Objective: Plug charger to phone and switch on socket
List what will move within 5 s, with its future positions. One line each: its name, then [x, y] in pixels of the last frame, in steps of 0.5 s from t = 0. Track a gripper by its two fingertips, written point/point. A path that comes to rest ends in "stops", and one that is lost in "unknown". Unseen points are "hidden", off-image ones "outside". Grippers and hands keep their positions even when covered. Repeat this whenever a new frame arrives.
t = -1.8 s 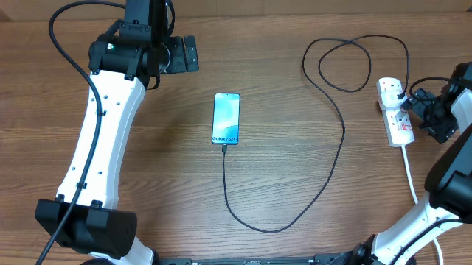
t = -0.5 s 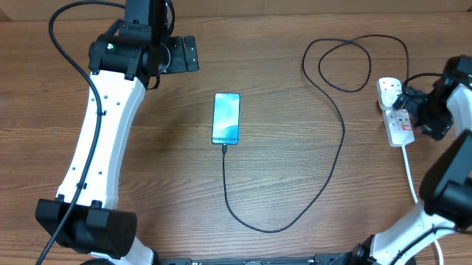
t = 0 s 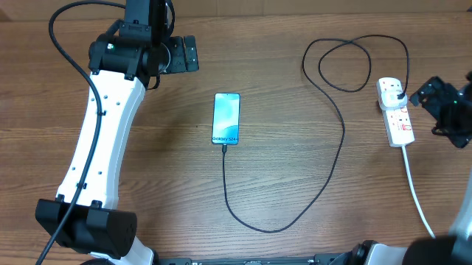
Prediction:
robot's left gripper: [150, 60]/[191, 55] [150, 60]/[190, 55] [150, 60]/[190, 55] [150, 60]/[190, 55] [150, 60]/[190, 55] [150, 60]/[190, 55] [150, 60]/[190, 55] [150, 60]/[190, 55] [150, 60]/[190, 55] [150, 60]/[190, 55] [148, 75]/[189, 71]
robot's right gripper: [413, 97]/[444, 125] [379, 152]/[417, 172] [367, 165]/[402, 184] [353, 159]/[392, 165] [337, 155]/[376, 148] [333, 148]/[374, 139] [330, 150]/[369, 144] stops

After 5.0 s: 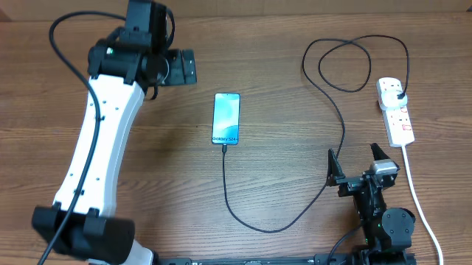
robot's left gripper: [148, 75]/[189, 71] [131, 121]/[173, 115] [101, 162]/[142, 148] [103, 174]/[144, 161] [114, 154]/[155, 150] [118, 150]/[161, 152] [107, 149]/[152, 148] [95, 150]/[141, 144] [85, 158]/[127, 144] [99, 163]/[140, 153] [107, 160]/[148, 154]

